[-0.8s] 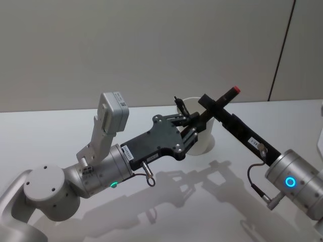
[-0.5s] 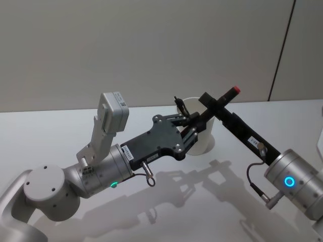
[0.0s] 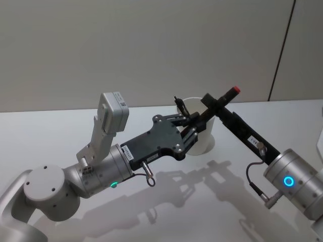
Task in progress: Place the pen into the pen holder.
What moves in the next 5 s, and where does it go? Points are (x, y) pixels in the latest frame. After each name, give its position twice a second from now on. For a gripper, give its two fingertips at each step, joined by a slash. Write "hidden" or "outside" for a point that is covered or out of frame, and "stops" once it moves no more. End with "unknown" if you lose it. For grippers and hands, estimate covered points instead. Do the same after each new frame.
black marker with red ends: (208, 114) (208, 114) (208, 114) (212, 110) (223, 99) (234, 88) (235, 75) (223, 75) (217, 78) (208, 89) (202, 98)
robot's left gripper: (199, 118)/(203, 124) (199, 118)/(203, 124) (197, 114)/(208, 127) (192, 108)/(213, 134) stops
robot's right gripper: (206, 96)/(215, 105) (211, 100)/(213, 103) (210, 100)/(213, 103) (211, 100)/(213, 103) (220, 94)/(224, 96) (239, 75)/(243, 76) (235, 61)/(241, 60) (219, 64)/(226, 61) (211, 68)/(218, 65) (202, 78)/(209, 76) (193, 89)/(203, 85)

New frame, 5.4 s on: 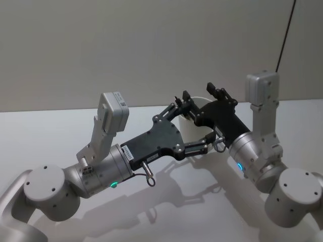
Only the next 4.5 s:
robot's left gripper: (191, 107)/(214, 135) (191, 106)/(214, 135) (191, 107)/(214, 135) (191, 107)/(214, 135) (191, 107)/(214, 135) (183, 102)/(208, 128) (169, 96)/(197, 118) (153, 91)/(183, 110) (137, 86)/(169, 103) (134, 85)/(166, 102)
robot's right gripper: (185, 93)/(207, 85) (183, 92)/(215, 81) (195, 80)/(229, 70) (220, 81)/(255, 73) (246, 82)/(281, 77) (248, 104)/(283, 95) (248, 112)/(283, 101) stops

